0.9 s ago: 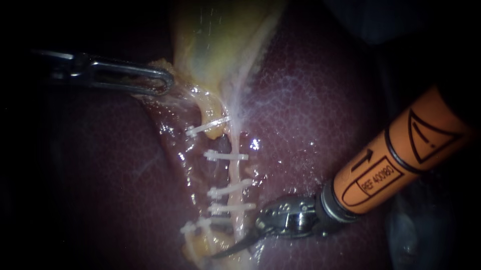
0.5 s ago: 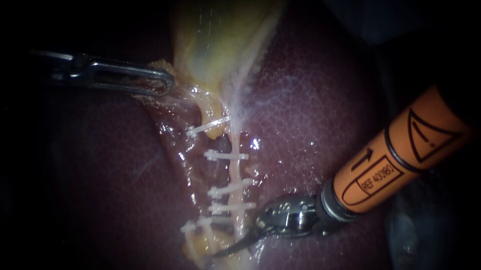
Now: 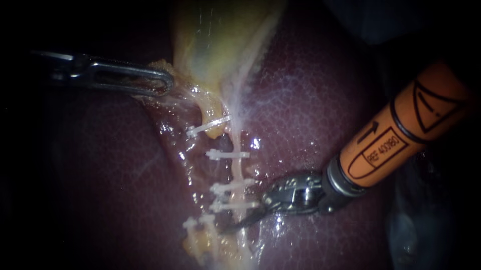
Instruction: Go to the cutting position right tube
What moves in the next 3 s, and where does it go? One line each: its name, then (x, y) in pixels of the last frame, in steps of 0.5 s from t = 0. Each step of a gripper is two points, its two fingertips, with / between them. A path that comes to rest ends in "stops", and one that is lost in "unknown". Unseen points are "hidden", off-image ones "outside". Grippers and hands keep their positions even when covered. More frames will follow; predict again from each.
pale pink tube: (238, 181) (234, 181) (234, 181) (230, 181) (224, 182) (221, 182) (213, 184)
white surgical clip: (228, 154) (226, 154) (225, 149) (220, 147) (214, 149) (214, 151) (210, 159)
white surgical clip: (232, 186) (229, 186) (227, 186) (223, 186) (219, 186) (216, 187) (206, 188)
white surgical clip: (234, 205) (229, 211) (232, 206) (230, 205) (225, 206) (223, 207) (216, 210)
right gripper: (222, 232)/(222, 231) (213, 210)/(213, 208) (216, 190)/(217, 175) (213, 178)/(210, 155) (206, 177)/(198, 156) (199, 181)/(188, 161) (178, 202)/(162, 174)

